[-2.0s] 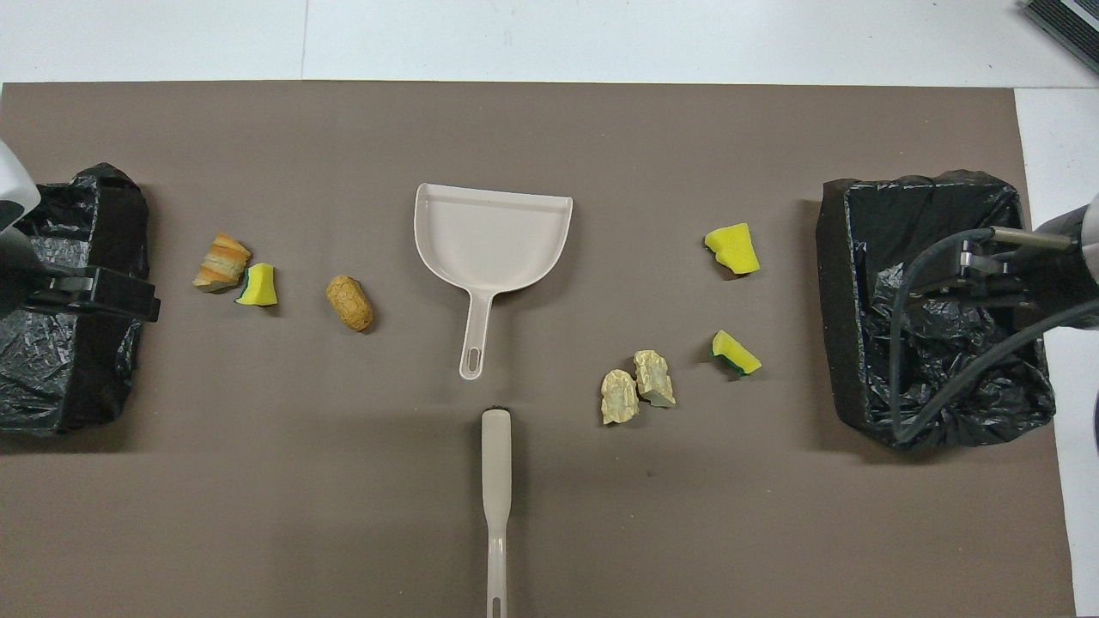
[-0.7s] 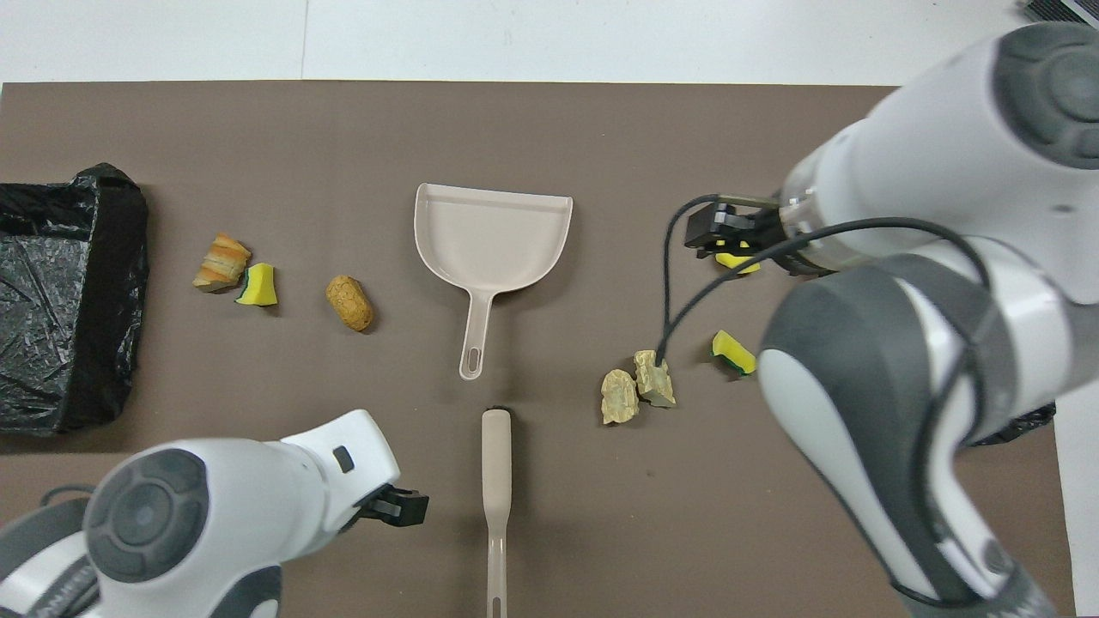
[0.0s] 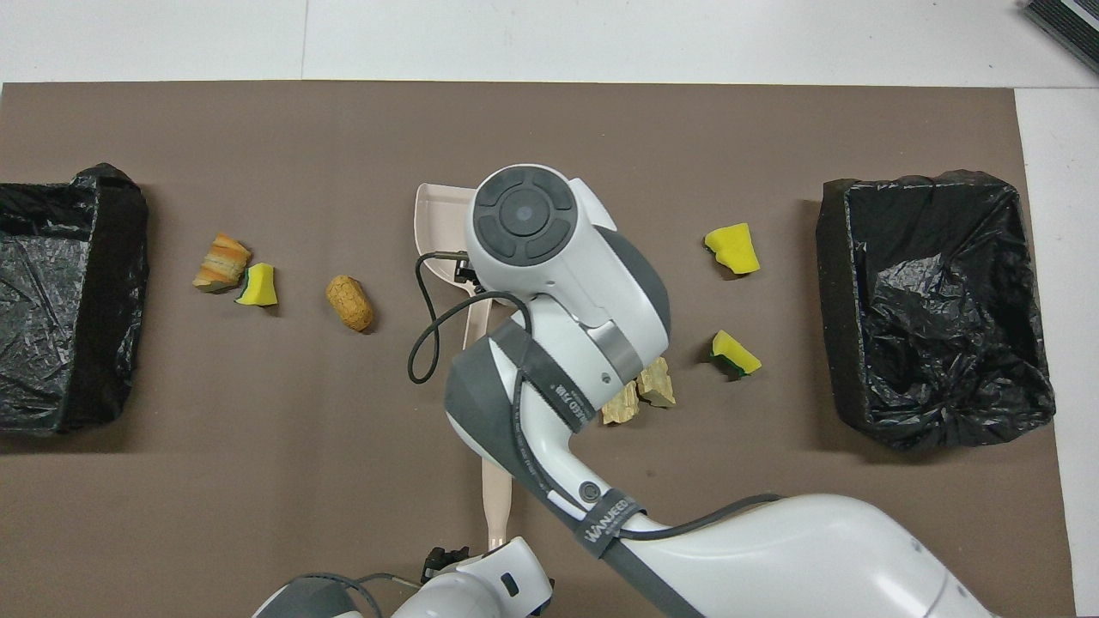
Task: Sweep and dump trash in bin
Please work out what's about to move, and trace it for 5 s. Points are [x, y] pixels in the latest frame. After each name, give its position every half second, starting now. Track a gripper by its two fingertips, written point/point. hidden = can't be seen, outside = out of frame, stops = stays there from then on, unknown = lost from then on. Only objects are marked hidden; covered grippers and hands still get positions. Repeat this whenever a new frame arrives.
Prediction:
beige dustpan: [491, 261] [491, 261] [491, 261] [487, 257] [487, 250] [512, 229] [532, 258] [527, 286] [513, 289] [505, 285] [511, 279]
beige hand brush: [496, 512] [496, 512] hidden hidden hidden [251, 374] [184, 345] [172, 324] [263, 320] [394, 331] [441, 333]
striped pastry piece: [222, 263] [222, 263] [222, 263] [222, 263] [222, 263] [222, 263] [222, 263] [231, 258] [297, 248] [415, 249] [457, 233]
yellow sponge piece: [258, 287] [258, 287] [258, 287] [258, 287] [258, 287] [258, 287] [258, 287] [259, 287] [303, 282] [421, 284] [474, 276]
brown oval nugget: [350, 302] [350, 302] [350, 302] [350, 302] [350, 302] [350, 302] [350, 302] [350, 302] [363, 306] [430, 322] [503, 311]
robot's left gripper: [535, 572]/[472, 555] [527, 562]/[482, 553] [517, 558]/[492, 553] [490, 548]/[471, 546] [424, 531]/[404, 530] [298, 434]/[278, 437] [162, 374]/[141, 375] [167, 360]/[149, 359] [278, 352]/[260, 356] [421, 366]/[406, 371] [481, 368]/[464, 372]
robot's right gripper: [551, 297]/[483, 287] [513, 323]/[447, 319] [515, 337]/[457, 335] [494, 332]/[473, 331] [520, 286]/[499, 292] [603, 258]/[588, 275] [629, 272]/[624, 294] [610, 273]/[609, 294] [594, 271]/[595, 292] stops

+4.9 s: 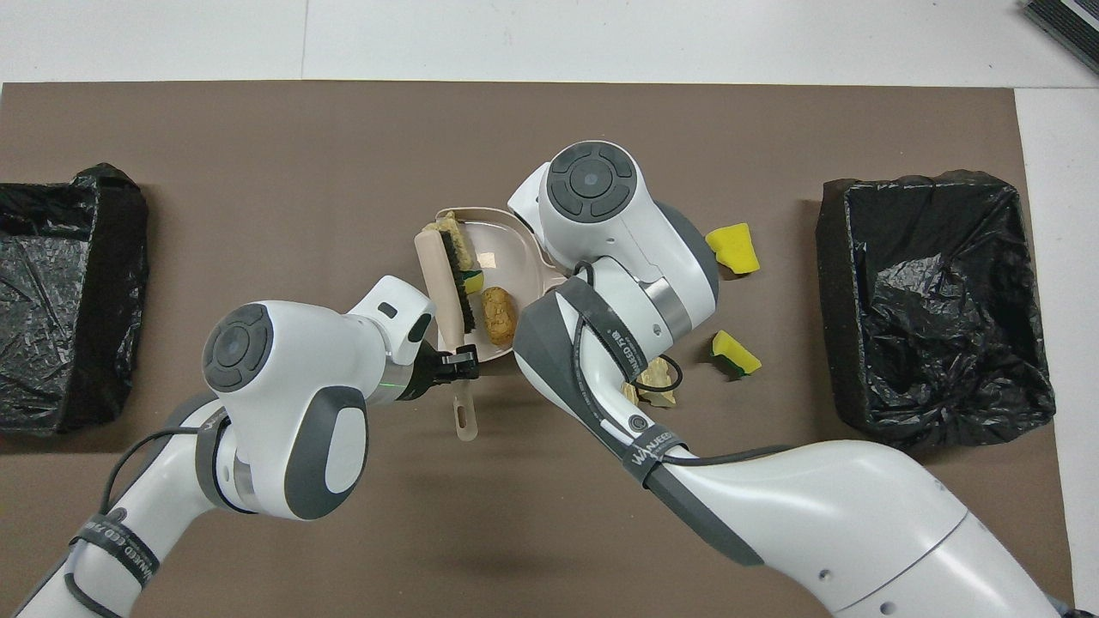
beige dustpan: [505, 285] [542, 251] [612, 219] [788, 201] [945, 243] [1035, 304] [1039, 293] [1025, 229] [876, 182] [699, 188] [586, 217]
beige hand brush: [448, 331] [408, 340] [389, 377] [434, 481] [459, 513] stops
striped pastry piece: [452, 239] [484, 204] [551, 170] [726, 150] [868, 195] [940, 260] [886, 282] stops
yellow sponge piece: [469, 282] [498, 246] [561, 212] [734, 196] [891, 239] [988, 297] [990, 287] [932, 261] stops
brown oval nugget: [498, 316] [531, 286] [598, 259] [774, 246] [923, 287] [1004, 344] [982, 342] [890, 364] hidden [890, 364] [890, 364]
robot's left gripper: [475, 368]/[459, 372] [458, 368]/[441, 372] [403, 404]/[385, 410] [461, 530]/[443, 533] [478, 547]/[448, 553] [420, 448]/[353, 461] [281, 339]/[206, 348] [168, 315]/[78, 309] [153, 314]/[63, 308] stops
robot's right gripper: [589, 268]/[590, 288] [592, 254]/[593, 274] [705, 205]/[706, 229] [919, 184]/[921, 209] outside outside outside outside [999, 223]/[978, 249] [767, 262]/[742, 275] [559, 309]/[535, 312]

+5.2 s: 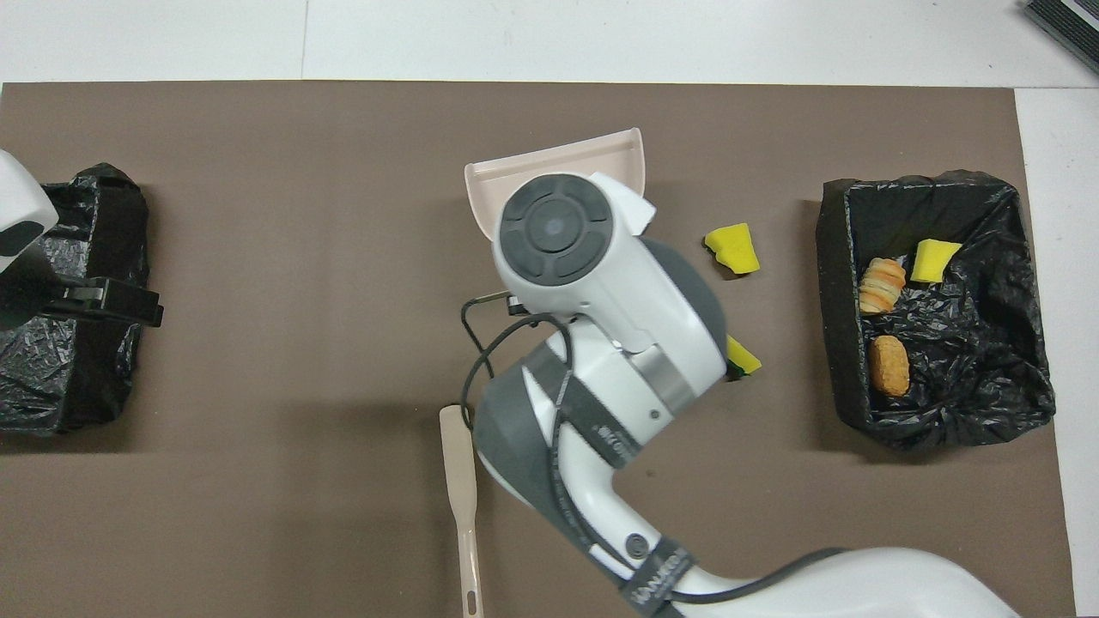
beige dustpan: [561, 227] [451, 266] [450, 271] [450, 271] [450, 271] [447, 271] [405, 256] [320, 228] [273, 225] [275, 258] [291, 289]
robot's left gripper: [153, 313]/[64, 308] [155, 308]/[66, 303] [180, 291]/[97, 286] [333, 263]/[264, 263] [483, 324]/[423, 323] [461, 338]/[427, 340] [430, 326]/[409, 328] [276, 289]/[254, 287] [199, 297]/[181, 286] [176, 313]/[168, 294] [201, 327]/[197, 307]
robot's right gripper: [502, 321]/[480, 323] [467, 336]/[445, 337] [484, 313]/[433, 313] [650, 243]/[571, 224] [880, 254]/[785, 233] [975, 270]/[869, 260] [996, 278]/[888, 274] [998, 276]/[889, 272] [912, 299]/[810, 300] [611, 411]/[527, 417] [498, 519]/[429, 526]

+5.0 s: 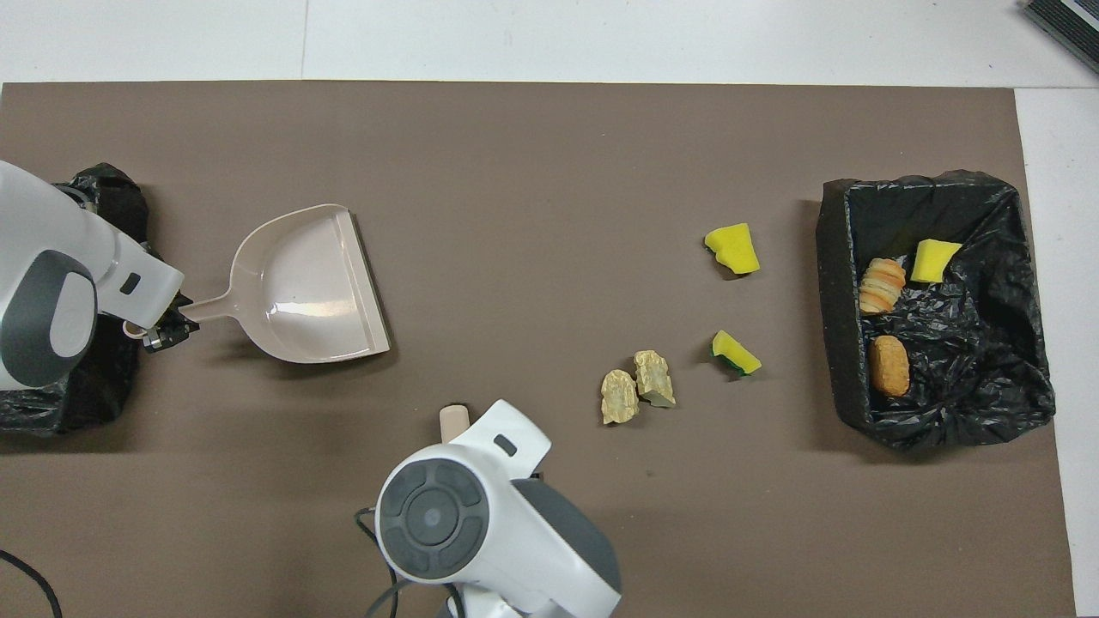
beige dustpan: [290, 288] [309, 299] [307, 300] [308, 300] [311, 296] [402, 326] [460, 364] [466, 377] [471, 387] [472, 382] [469, 377]
beige hand brush: [462, 510] [462, 510] [461, 509] [471, 490] [512, 416] [684, 343] [809, 366] [757, 409] [612, 416] [562, 392] [652, 326]
striped pastry piece: [618, 397] [618, 397] [618, 397] [618, 397] [618, 397] [618, 397] [618, 397] [613, 400] [581, 417] [559, 418] [560, 410]
pale pastry piece: [654, 378] [654, 378] [654, 378] [654, 378] [654, 378] [654, 378] [654, 378] [646, 380] [573, 396] [516, 399] [516, 393]
yellow-green sponge piece: [735, 354] [735, 354] [735, 354] [735, 354] [735, 354] [735, 354] [735, 354] [706, 353] [574, 348] [507, 336] [501, 331]
robot's left gripper: [201, 327]/[196, 307] [206, 327]/[202, 307] [205, 330]/[202, 310] [204, 329]/[201, 309] [220, 323]/[217, 302] [333, 345]/[329, 324] [375, 399]/[371, 378] [375, 413]/[370, 391] [383, 428]/[379, 407] [388, 423]/[383, 402] [381, 408]/[376, 387]
robot's right gripper: [499, 518]/[429, 524] [504, 560]/[443, 567] [489, 580]/[463, 584] [478, 571]/[459, 572] [561, 434]/[541, 432] [738, 374]/[717, 374] [872, 432]/[851, 435] [805, 476]/[786, 480] [646, 479]/[628, 483] [564, 479]/[543, 483] [674, 376]/[654, 377]

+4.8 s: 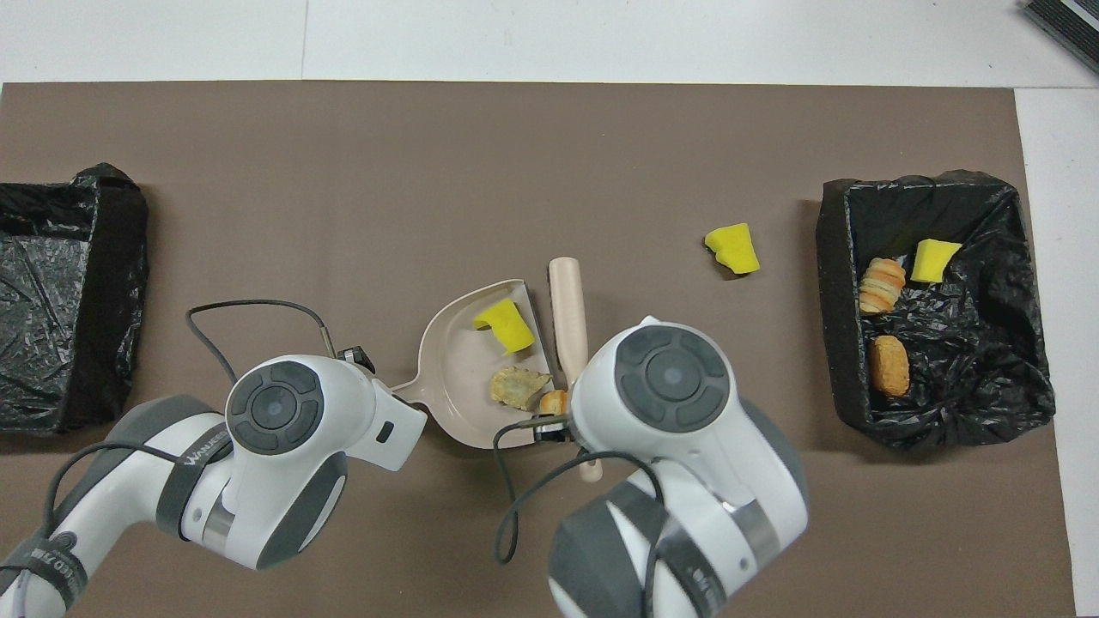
beige dustpan: [469, 369] [469, 386] [475, 410] [471, 408] [479, 397] [471, 376] [431, 339] [328, 275] [189, 229] [102, 250] [27, 296]
beige hand brush: [575, 366] [745, 279] [785, 263] [630, 355] [540, 436] [587, 400] [666, 342] [666, 335] [523, 429] [486, 489] [483, 513]
striped pastry piece: [558, 407] [563, 414] [571, 421] [569, 417] [559, 418] [546, 404] [507, 373] [411, 315] [274, 277] [183, 304] [72, 348]
pale pastry piece: [517, 388] [515, 400] [518, 419] [516, 415] [486, 436] [474, 410] [438, 366] [339, 307] [205, 264] [113, 283] hidden
yellow-green sponge piece: [503, 324] [498, 340] [498, 362] [492, 360] [468, 367] [455, 349] [418, 312] [318, 248] [190, 201] [111, 217] hidden
yellow sponge piece: [731, 249] [731, 249] [731, 249] [585, 338] [504, 403] [497, 384] [469, 341] [372, 280] [240, 238] [155, 260] [43, 304]
robot's left gripper: [384, 410]/[378, 389] [381, 425]/[375, 405] [388, 462]/[381, 441] [389, 464]/[380, 445] [397, 452]/[388, 432] [391, 421]/[384, 402] [349, 395]/[342, 375] [227, 324]/[220, 302] [70, 266]/[66, 244] outside outside
robot's right gripper: [594, 439]/[574, 440] [774, 329]/[755, 331] [827, 310]/[809, 314] [656, 406]/[638, 413] [563, 521]/[545, 527] [595, 484]/[576, 489] [696, 386]/[678, 389] [702, 368]/[683, 368] [535, 490]/[515, 489] [492, 594]/[473, 595] [499, 593]/[469, 594]

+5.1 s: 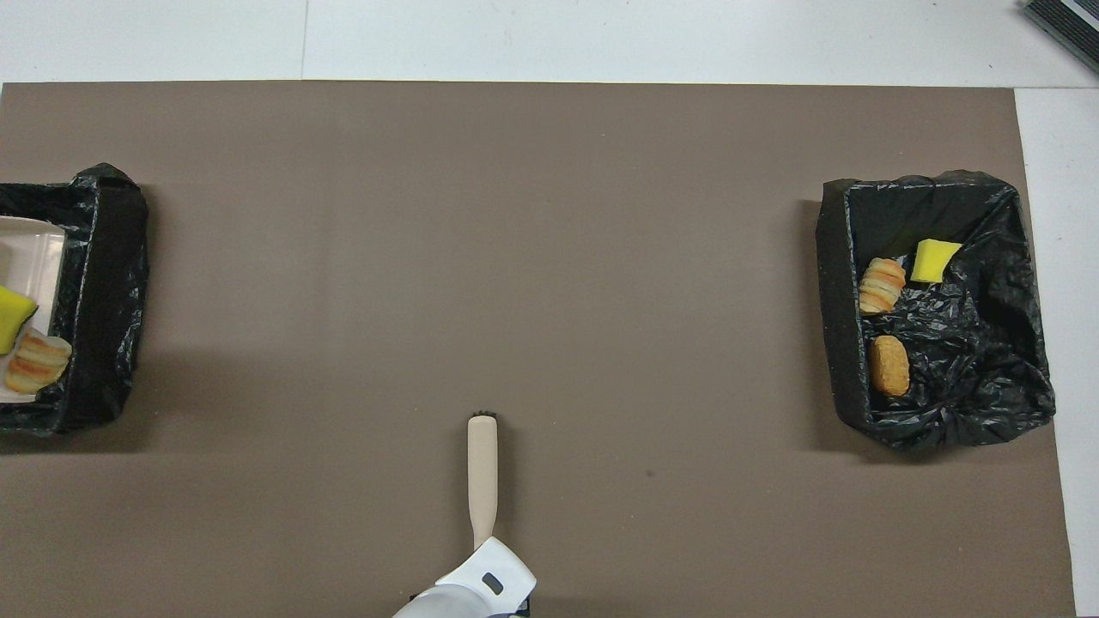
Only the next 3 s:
beige dustpan: [5, 311] [2, 292] hidden [152, 238] [320, 237] [477, 247] [477, 249]
pale pastry piece: hidden [26, 323] [64, 306] stops
yellow sponge piece: [9, 318] [28, 303] [23, 310] [10, 311] hidden [10, 311] [10, 311]
robot's left gripper: outside outside outside [130, 316]/[111, 300] [386, 309]/[365, 303] [481, 317]/[444, 316] [359, 260]/[287, 267]
robot's right gripper: [502, 592]/[462, 593] [572, 444]/[506, 439] [774, 311]/[697, 295] [970, 284]/[874, 268] [1040, 292]/[936, 284] stops

